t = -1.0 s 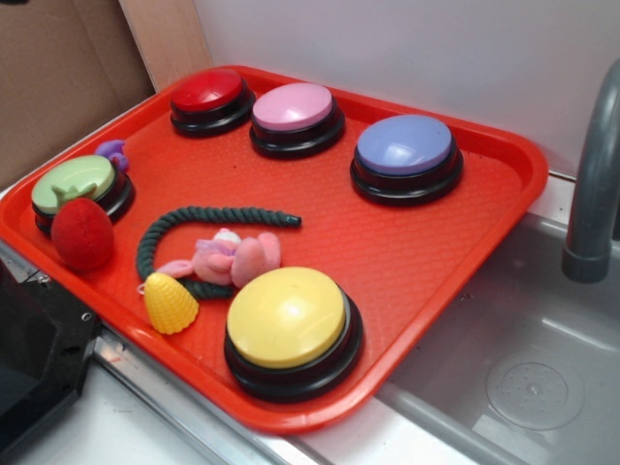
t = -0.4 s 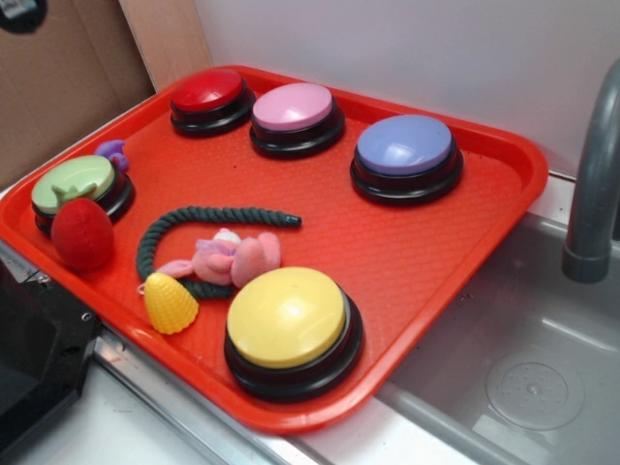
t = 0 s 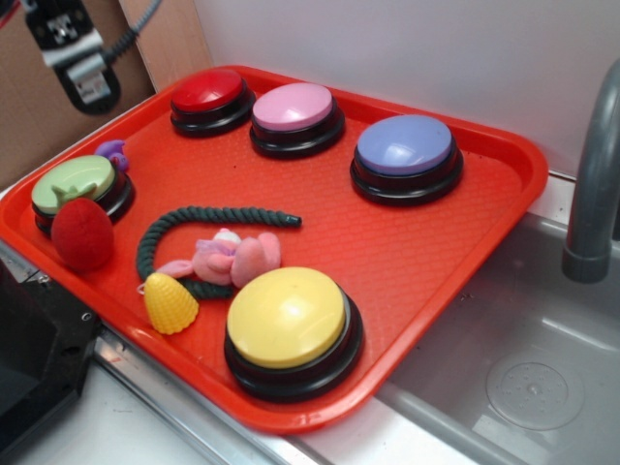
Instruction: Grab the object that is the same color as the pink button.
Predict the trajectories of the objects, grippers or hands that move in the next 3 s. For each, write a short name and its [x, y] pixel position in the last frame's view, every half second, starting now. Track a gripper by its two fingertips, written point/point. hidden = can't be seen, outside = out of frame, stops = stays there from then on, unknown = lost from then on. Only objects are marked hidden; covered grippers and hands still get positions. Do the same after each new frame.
pink plush bunny: [232, 260] [232, 260] [232, 260] [233, 258] [238, 252] [231, 244] [204, 219]
robot's right gripper: [103, 67]/[117, 99] [196, 145]/[190, 190] [247, 200]/[228, 249] [256, 236]/[234, 287] [261, 250]/[240, 297] [254, 255]/[239, 289] [200, 169]/[209, 197]

